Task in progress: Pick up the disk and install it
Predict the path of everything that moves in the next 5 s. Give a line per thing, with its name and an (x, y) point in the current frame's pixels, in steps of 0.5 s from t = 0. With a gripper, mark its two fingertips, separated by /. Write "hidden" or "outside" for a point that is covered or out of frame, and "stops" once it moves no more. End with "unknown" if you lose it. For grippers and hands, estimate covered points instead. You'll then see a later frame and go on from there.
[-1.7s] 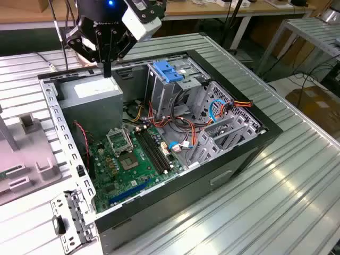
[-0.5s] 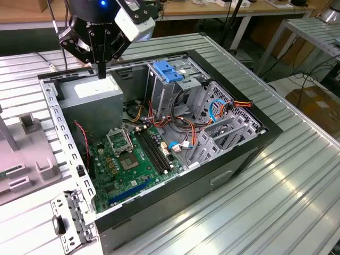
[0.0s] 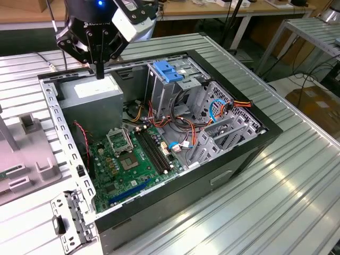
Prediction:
gripper: (102, 79)/(101, 79) (100, 79)/(100, 79) (99, 79)/(99, 79) (97, 79)/(97, 80) (96, 80)/(96, 80) (94, 80)/(94, 80) (92, 81)/(92, 81) (90, 81)/(90, 81) (88, 82)/(87, 82) (85, 82)/(85, 82) (82, 83)/(82, 83)

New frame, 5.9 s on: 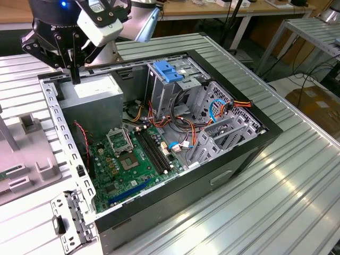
gripper: (78, 84)/(78, 84) (75, 85)/(74, 85) (69, 86)/(69, 86) (66, 87)/(65, 87) (62, 88)/(61, 88) (59, 89)/(58, 89) (53, 90)/(53, 90) (49, 91)/(48, 91) (44, 92)/(43, 92) (39, 93)/(39, 93) (35, 94)/(35, 94)

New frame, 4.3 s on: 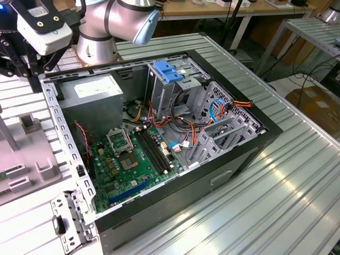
gripper: (41, 93)/(41, 93) (37, 94)/(36, 94) (30, 96)/(30, 96) (26, 97)/(26, 97) (23, 98)/(22, 98) (17, 100)/(17, 100) (12, 101)/(12, 101) (7, 103)/(6, 103) (3, 104)/(2, 104) outside outside

